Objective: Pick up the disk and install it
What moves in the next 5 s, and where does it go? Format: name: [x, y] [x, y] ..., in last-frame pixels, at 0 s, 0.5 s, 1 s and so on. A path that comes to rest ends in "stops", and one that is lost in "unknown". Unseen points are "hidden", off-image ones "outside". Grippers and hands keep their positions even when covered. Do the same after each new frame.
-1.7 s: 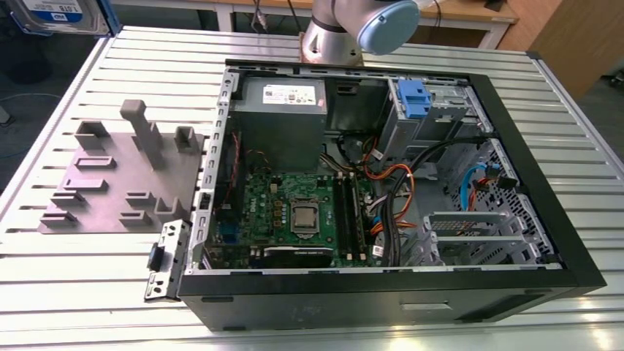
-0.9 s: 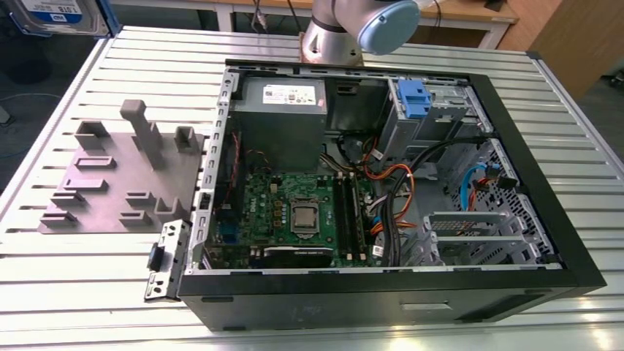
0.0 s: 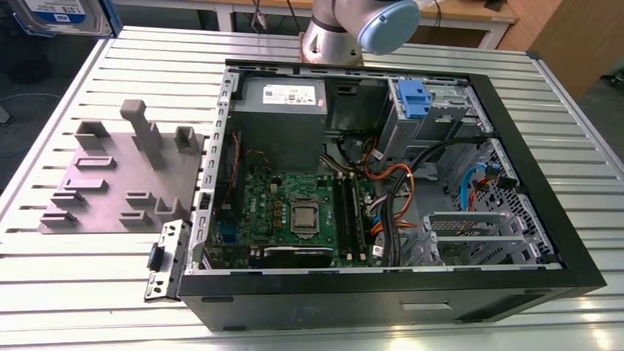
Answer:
hard drive in blue caddy: [64, 17] [69, 17] [73, 17] [77, 17] [76, 18] [74, 20] [75, 20] [77, 21] [81, 21] stops

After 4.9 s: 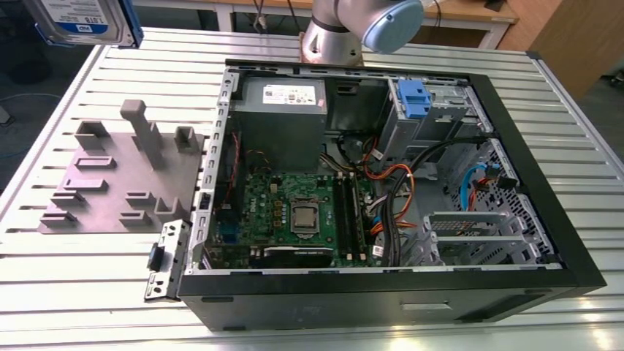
hard drive in blue caddy: [84, 21] [84, 21] [84, 21] [86, 21] [88, 22] [89, 22] [91, 22] [93, 22] [97, 22] [100, 22] [102, 22]

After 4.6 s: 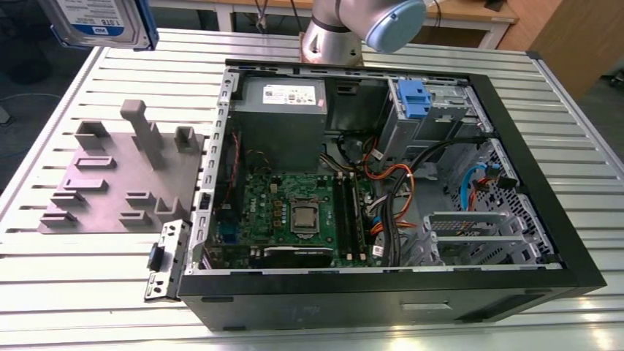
hard drive in blue caddy: [100, 22] [103, 22] [105, 22] [108, 22] [111, 22] [112, 22] [114, 22] [116, 22] [118, 22] stops

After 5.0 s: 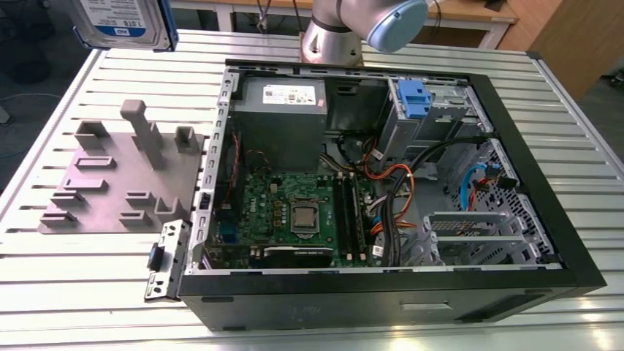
hard drive in blue caddy: [122, 22] [124, 23] [126, 24] [127, 24] [129, 25] [130, 26] [132, 27] [136, 27] [139, 27] stops

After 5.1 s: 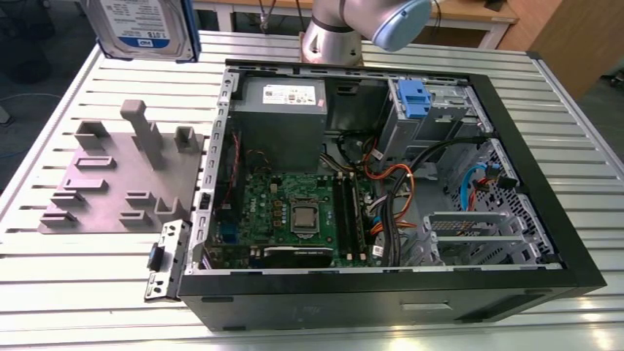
hard drive in blue caddy: [143, 27] [145, 27] [148, 27] [150, 27] [152, 27] [155, 27] [157, 27] [158, 27] stops

